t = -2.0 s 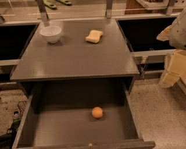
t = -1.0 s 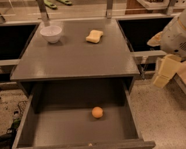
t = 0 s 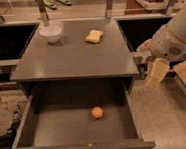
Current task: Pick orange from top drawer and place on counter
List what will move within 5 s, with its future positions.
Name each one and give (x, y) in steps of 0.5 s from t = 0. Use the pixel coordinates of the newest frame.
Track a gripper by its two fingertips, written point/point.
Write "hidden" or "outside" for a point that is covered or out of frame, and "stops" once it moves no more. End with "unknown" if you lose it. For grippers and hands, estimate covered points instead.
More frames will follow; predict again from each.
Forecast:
robot gripper: (146, 89)/(137, 50) (145, 95)/(130, 52) (142, 103)/(125, 58) (138, 110)/(121, 63) (135, 113)/(120, 66) (130, 117)/(117, 74) (126, 120)/(113, 79) (123, 122)/(111, 82) (123, 123)/(112, 83) (121, 123)/(112, 83) (119, 123)/(112, 84)

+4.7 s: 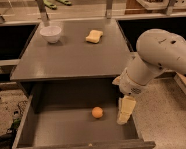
robot gripper: (120, 123)/(113, 83) (118, 123)/(111, 84) (115, 123)/(109, 85) (112, 124)/(108, 87) (108, 125)/(106, 88) (106, 125)/(105, 90) (103, 125)/(103, 92) (100, 126)/(101, 94) (97, 127)/(102, 95) (97, 127)/(101, 95) (95, 128)/(100, 97)

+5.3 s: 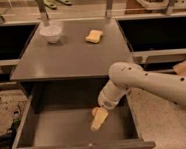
orange: (97, 112) (97, 112) (97, 112) (97, 112) (97, 112) (98, 114) (99, 120) (102, 121) stops
robot gripper: (94, 129)/(99, 99) (90, 128)/(96, 99) (89, 129)/(96, 99) (91, 130)/(97, 101) (91, 131)/(97, 101) (91, 129)/(96, 104) (91, 124)/(92, 112) (92, 120)/(93, 115) stops

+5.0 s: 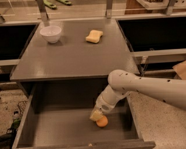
robot gripper: (92, 120)/(93, 116) (91, 127)/(95, 108) (94, 131)/(99, 101) (95, 131)/(100, 102) (99, 132)/(103, 103) (103, 133)/(106, 105) (103, 134)/(106, 106) (103, 135)/(105, 106) (101, 135)/(103, 105) (100, 136)/(101, 106) (99, 136)/(100, 106)

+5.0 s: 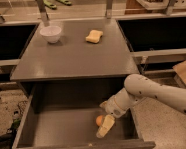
orange: (102, 121) (102, 121) (102, 121) (102, 121) (101, 123) (100, 125) (100, 125) (100, 123) (99, 120) (99, 114) (101, 111)
robot gripper: (99, 136)/(100, 106) (100, 138)/(100, 108) (99, 139)/(101, 109) (98, 137)/(100, 111) (97, 132)/(97, 117) (97, 130)/(97, 118) (97, 130)/(97, 118) (97, 129)/(96, 117) (95, 125)/(95, 114) (96, 119)/(96, 108) (97, 116)/(97, 105)

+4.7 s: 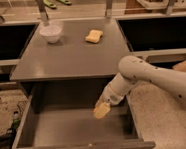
orange: (100, 112) (102, 111) (105, 108) (109, 105) (110, 104) (110, 104) (110, 102) (113, 94) (116, 86) (117, 83) (115, 78)
robot gripper: (96, 117)/(96, 106) (98, 116)/(97, 105) (101, 114)/(101, 102) (104, 111)/(104, 99) (105, 111)/(105, 98) (104, 111)/(105, 98) (104, 108)/(106, 96) (106, 100)/(109, 88) (109, 91)/(113, 80) (109, 87)/(114, 77) (107, 83)/(112, 73)

